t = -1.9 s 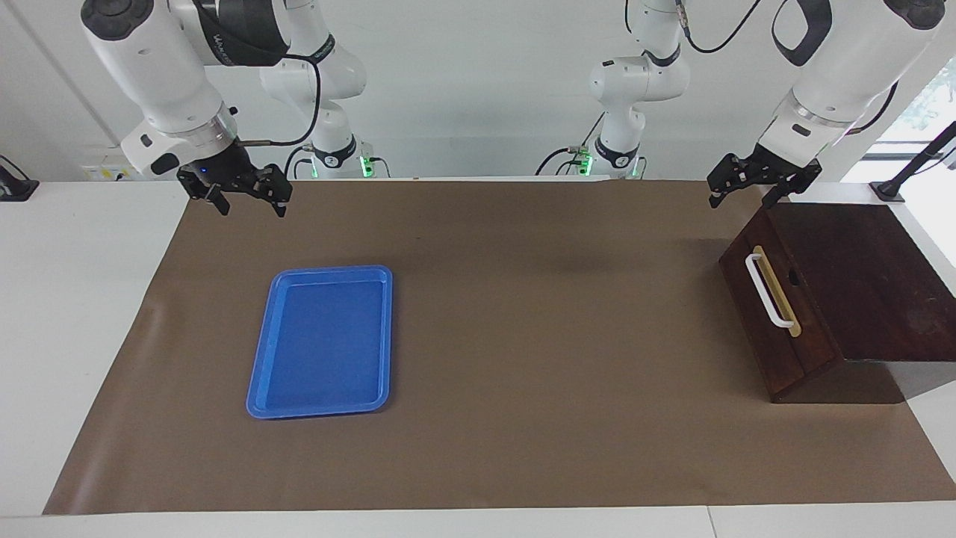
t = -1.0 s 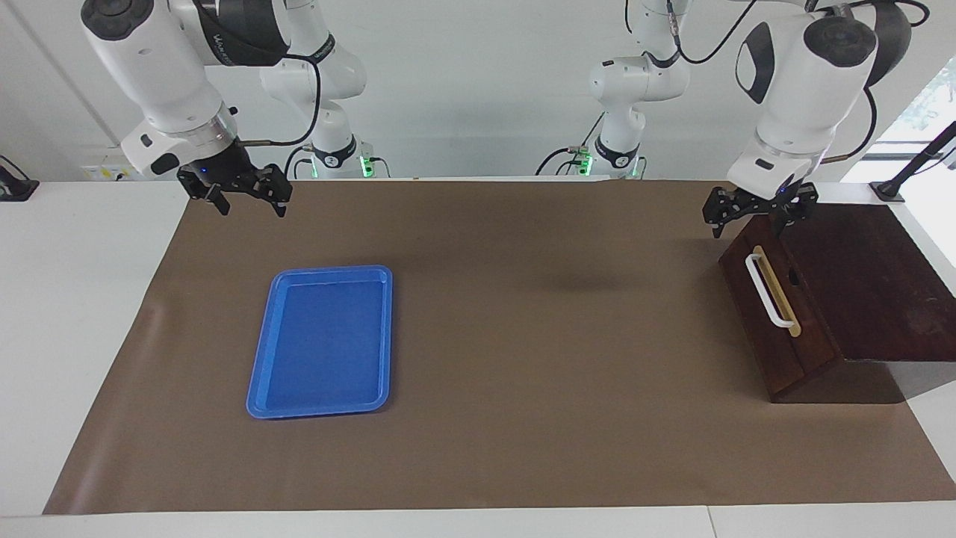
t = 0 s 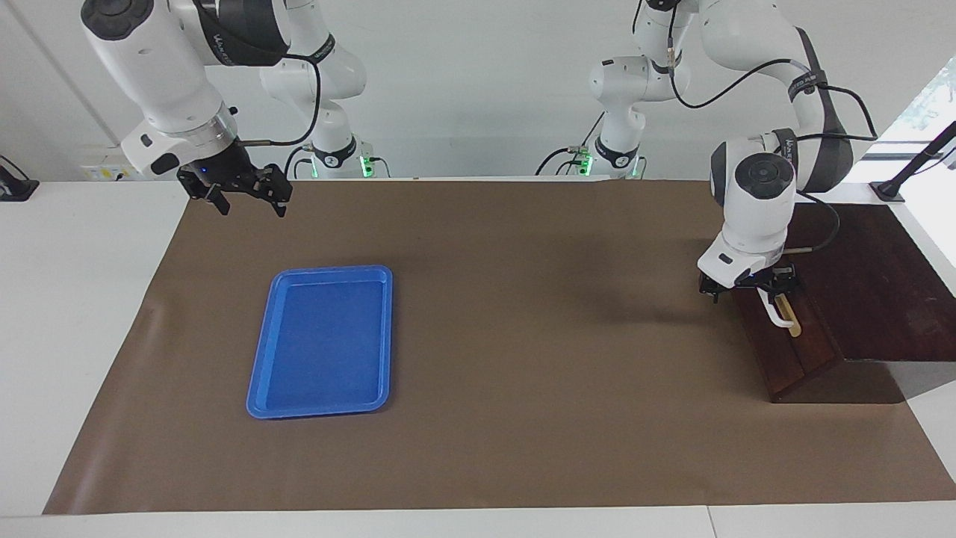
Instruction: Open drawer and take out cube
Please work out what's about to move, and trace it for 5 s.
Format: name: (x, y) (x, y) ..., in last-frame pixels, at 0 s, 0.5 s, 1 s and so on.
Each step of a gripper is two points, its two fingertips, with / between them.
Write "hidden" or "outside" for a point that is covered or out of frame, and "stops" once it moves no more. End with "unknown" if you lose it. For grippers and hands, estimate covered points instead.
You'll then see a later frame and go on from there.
yellow cube: hidden hidden hidden (784, 264) (758, 262) (732, 262) stops
wooden drawer with white handle: (831, 294) (831, 294) (829, 294) (812, 294) (782, 294) (754, 295) stops
robot's left gripper: (718, 300)/(769, 300) (725, 301)/(776, 300) (723, 304)/(772, 302) (699, 312)/(746, 304) (670, 314)/(714, 304) (645, 313)/(688, 302) (638, 308)/(680, 295) (688, 290)/(721, 263) (773, 292)/(769, 252) (763, 291)/(748, 253) (753, 288)/(739, 251)
robot's right gripper: (227, 210)/(280, 213) (227, 210)/(280, 213) (227, 210)/(280, 213) (227, 210)/(280, 213) (211, 210)/(263, 214) (204, 228)/(250, 239) (306, 267)/(326, 301) (393, 261)/(397, 303) (417, 261)/(423, 303) (429, 264)/(439, 306) (428, 266)/(437, 307)

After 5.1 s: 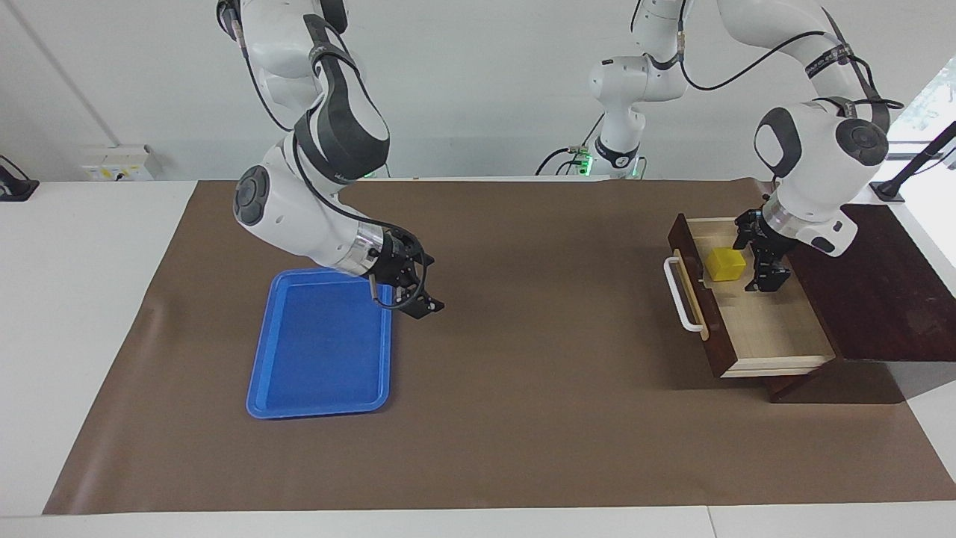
yellow cube: (726, 265) (726, 265) (726, 265) (726, 265) (727, 266) (730, 268) (735, 266) (610, 263) (550, 273) stops
robot's left gripper: (752, 288)/(738, 251) (758, 290)/(742, 253) (756, 284)/(741, 247) (747, 283)/(733, 246) (744, 283)/(732, 256) (748, 284)/(737, 263) (757, 279)/(741, 256) (631, 277)/(619, 255) (568, 285)/(555, 264) stops
robot's right gripper: (430, 265)/(439, 307) (440, 274)/(441, 318) (460, 263)/(464, 306) (463, 262)/(468, 304) (459, 264)/(464, 307) (454, 265)/(459, 308) (453, 265)/(458, 308) (444, 268)/(450, 310) (448, 266)/(454, 308) (464, 258)/(473, 299) (495, 248)/(510, 286)

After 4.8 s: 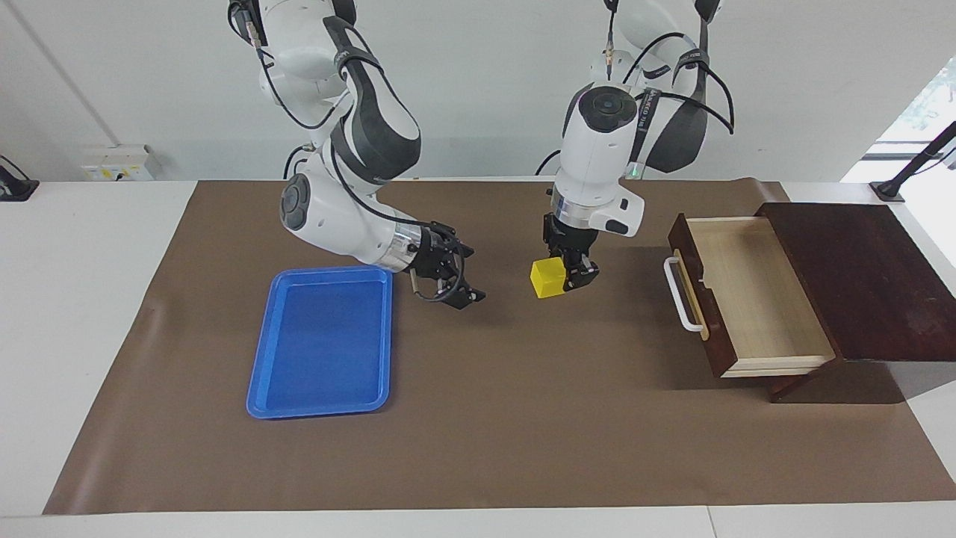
yellow cube: (550, 276) (542, 274) (539, 273) (539, 273) (539, 273) (539, 274) (531, 281) (459, 308) (352, 343) (334, 356) (340, 361)
wooden drawer with white handle: (750, 296) (750, 296) (750, 296) (750, 296) (750, 296) (750, 296) (750, 296) (750, 296) (750, 296) (756, 295) (777, 294)
robot's left gripper: (568, 288)/(554, 267) (560, 285)/(547, 264) (559, 285)/(546, 264) (559, 286)/(546, 265) (558, 286)/(546, 266) (558, 287)/(545, 266) (568, 292)/(549, 259) (634, 304)/(613, 266) (694, 313)/(675, 274) (707, 313)/(692, 274) (734, 310)/(720, 271)
robot's right gripper: (483, 251)/(496, 289) (503, 254)/(517, 293) (514, 258)/(529, 297) (524, 252)/(540, 289) (526, 259)/(538, 287) (527, 264)/(537, 287) (523, 268)/(532, 290) (431, 307)/(434, 332) (336, 329)/(334, 355) (328, 343)/(326, 367) (335, 350)/(333, 374)

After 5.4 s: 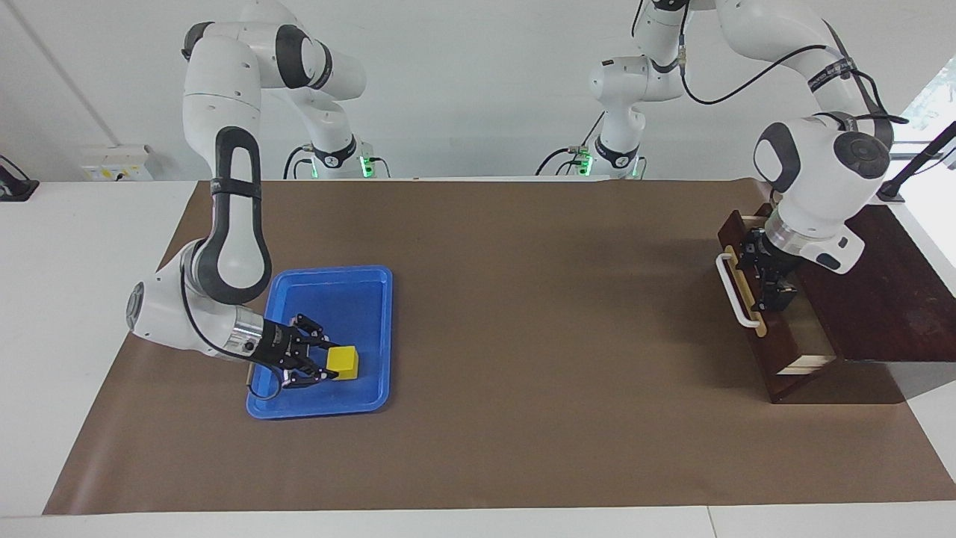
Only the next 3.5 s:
wooden drawer with white handle: (801, 294) (830, 294) stops
robot's left gripper: (780, 305)/(762, 267) (791, 303)/(772, 266) (775, 291)/(769, 253) (735, 242)/(750, 210) (708, 217)/(745, 201) (706, 200)/(750, 193) (696, 207)/(740, 202) (697, 205)/(742, 200)
robot's right gripper: (337, 350)/(336, 374) (334, 339)/(333, 379) (307, 301)/(309, 340) (273, 234)/(294, 263) (224, 188)/(274, 193) (201, 205)/(258, 204) (212, 206)/(266, 202) (218, 202)/(271, 199)

